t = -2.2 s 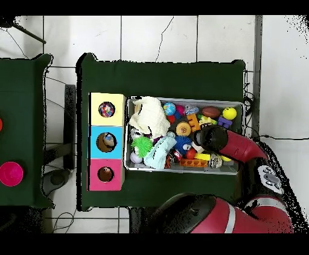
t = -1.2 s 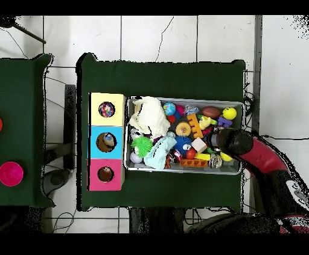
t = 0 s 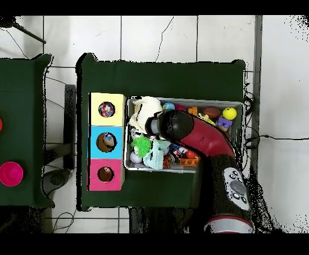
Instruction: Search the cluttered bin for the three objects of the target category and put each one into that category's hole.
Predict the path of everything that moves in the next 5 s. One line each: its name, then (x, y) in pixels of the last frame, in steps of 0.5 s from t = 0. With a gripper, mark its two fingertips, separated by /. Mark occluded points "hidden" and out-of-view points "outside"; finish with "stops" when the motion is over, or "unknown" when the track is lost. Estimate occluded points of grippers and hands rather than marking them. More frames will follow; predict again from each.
gripper: (158, 126)/(158, 126) (154, 127)/(154, 127) (172, 126)/(171, 130) (172, 127)/(172, 137) (172, 128)/(172, 137) (176, 129)/(177, 138) (187, 126)/(188, 136) (213, 125)/(213, 135) (222, 134)/(223, 143) (216, 135)/(217, 144) (211, 132)/(212, 141)

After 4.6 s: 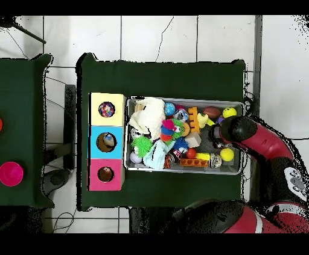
gripper: (216, 135)/(216, 144) (211, 132)/(212, 141) (208, 130)/(209, 139) (206, 129)/(208, 138) (210, 127)/(212, 136) (227, 115)/(230, 123) (226, 115)/(229, 124) (222, 118)/(224, 127) (218, 116)/(220, 125) (214, 114)/(217, 123) (202, 113)/(205, 122)

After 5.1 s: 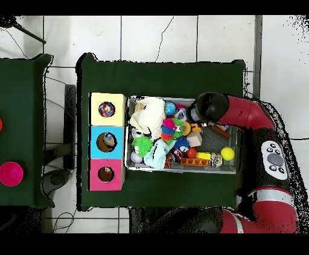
wooden cube: (194, 139) (194, 139) (194, 139) (194, 139) (195, 139) (195, 139) (195, 140) (199, 142) stops
gripper: (199, 112)/(203, 121) (193, 107)/(197, 116) (188, 106)/(192, 115) (186, 112)/(189, 121) (186, 112)/(189, 121) (193, 108)/(196, 117) (195, 108)/(198, 115) (198, 110)/(198, 110) (197, 114)/(197, 114) (201, 125)/(201, 125) (207, 131)/(207, 131)

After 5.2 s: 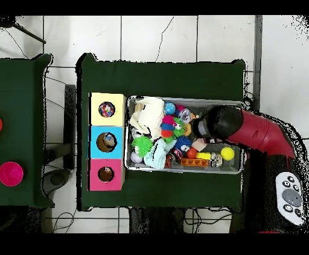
wooden cube: (199, 143) (199, 143) (199, 143) (199, 143) (199, 143) (199, 143) (199, 143) (203, 139) stops
gripper: (211, 131)/(211, 131) (210, 133)/(210, 133) (203, 135)/(203, 135) (202, 135)/(202, 135) (201, 129)/(204, 138) (201, 128)/(203, 136) (204, 118)/(206, 126) (205, 113)/(207, 121) (204, 111)/(205, 117) (203, 114)/(203, 114) (203, 115)/(203, 115)

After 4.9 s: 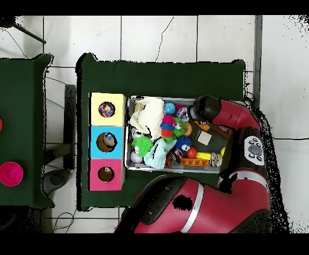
wooden cube: (204, 138) (204, 139) (199, 145) (199, 145) (199, 145) (199, 145) (199, 145) (199, 143) (199, 143) hidden hidden
gripper: (203, 114)/(203, 114) (201, 118)/(201, 118) (199, 124)/(199, 124) (199, 124)/(199, 124) (198, 126)/(198, 126) (197, 130)/(197, 130) (199, 144)/(199, 144) (205, 158)/(205, 158) (202, 156)/(202, 156) (204, 142)/(204, 142) (204, 141)/(204, 141)

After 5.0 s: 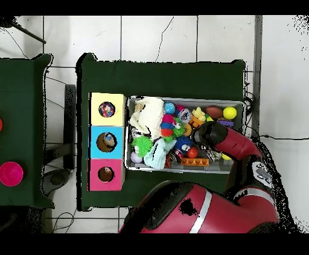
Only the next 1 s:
gripper: (204, 141)/(204, 141) (201, 138)/(201, 138) (203, 134)/(203, 134)

